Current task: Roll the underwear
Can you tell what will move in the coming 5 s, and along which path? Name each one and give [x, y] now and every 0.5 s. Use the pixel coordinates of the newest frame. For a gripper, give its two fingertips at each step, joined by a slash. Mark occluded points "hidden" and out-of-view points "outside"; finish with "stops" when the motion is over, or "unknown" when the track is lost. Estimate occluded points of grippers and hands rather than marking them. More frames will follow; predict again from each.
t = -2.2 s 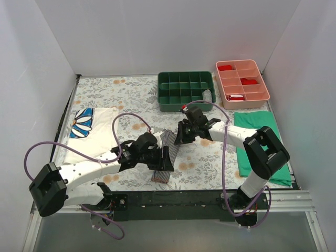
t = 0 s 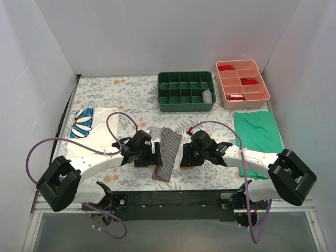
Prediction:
grey striped underwear: [167, 154] [168, 152] [168, 151] [169, 149] [170, 147] [170, 146] [171, 144] stops
robot's left gripper: [148, 165]/[162, 163] [154, 169]/[163, 167] [160, 167]/[164, 166] [164, 160]/[171, 158] [163, 159]/[171, 157] [166, 161]/[168, 160] [165, 161]/[166, 160] [162, 158]/[163, 157] stops
robot's right gripper: [181, 165]/[186, 165] [179, 167]/[184, 167] [180, 168]/[185, 168] [183, 166]/[189, 165] [185, 166]/[191, 164] [185, 161]/[193, 158] [180, 163]/[188, 156] [174, 172]/[179, 162] [169, 174]/[172, 163] [167, 172]/[169, 161] [167, 166]/[168, 165]

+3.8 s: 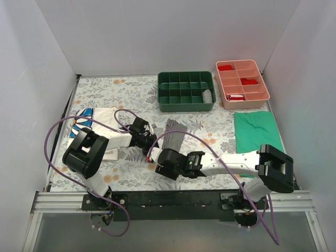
robot's left gripper: [162, 158]/[163, 158] [162, 159]/[163, 158] [163, 159]/[164, 158] [160, 157]/[163, 156] [146, 150]/[155, 146] [142, 155]/[151, 150] [141, 154]/[150, 149] [143, 159]/[152, 154] [146, 160]/[154, 156] [148, 157]/[156, 154] [151, 156]/[156, 154]
robot's right gripper: [169, 172]/[173, 161] [168, 174]/[170, 162] [167, 168]/[168, 162] [166, 167]/[166, 167] [163, 168]/[163, 167] [161, 160]/[161, 160] stops

